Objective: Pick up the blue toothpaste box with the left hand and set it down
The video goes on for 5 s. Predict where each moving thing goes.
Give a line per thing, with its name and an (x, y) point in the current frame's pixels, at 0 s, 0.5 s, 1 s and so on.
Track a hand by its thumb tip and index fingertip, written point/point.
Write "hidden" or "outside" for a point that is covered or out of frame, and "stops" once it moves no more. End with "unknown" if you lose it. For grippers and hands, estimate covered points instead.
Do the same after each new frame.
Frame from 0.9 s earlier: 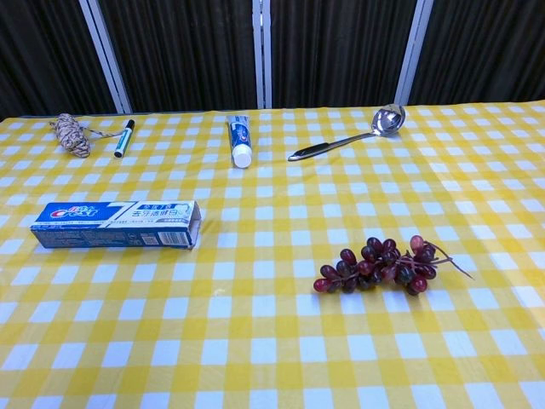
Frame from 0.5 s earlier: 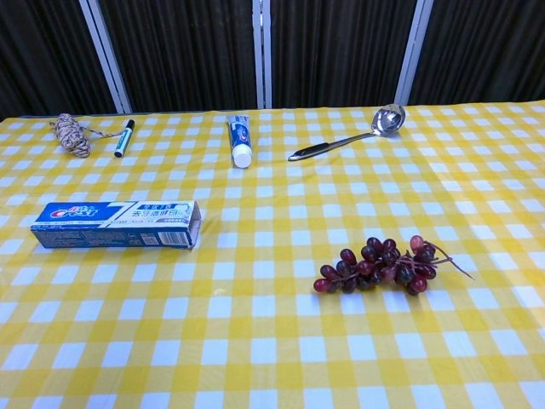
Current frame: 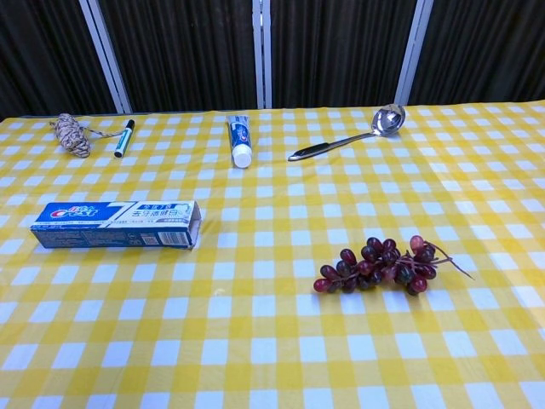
blue toothpaste box: (117, 225) (117, 225) (117, 225) (117, 225) (114, 217) (100, 175) (90, 91) (107, 3) (122, 7) (93, 51) (134, 154)
blue and white toothpaste tube: hidden hidden hidden hidden hidden hidden hidden (170, 56) (323, 171) (322, 167) (319, 164)
left robot hand: outside (0, 194)/(22, 137) (42, 228)/(84, 167) (84, 250)/(120, 196) (105, 233)/(123, 197) (88, 191)/(108, 153) (62, 124)/(89, 86) outside outside (51, 51)/(81, 24) (109, 158)/(139, 118)

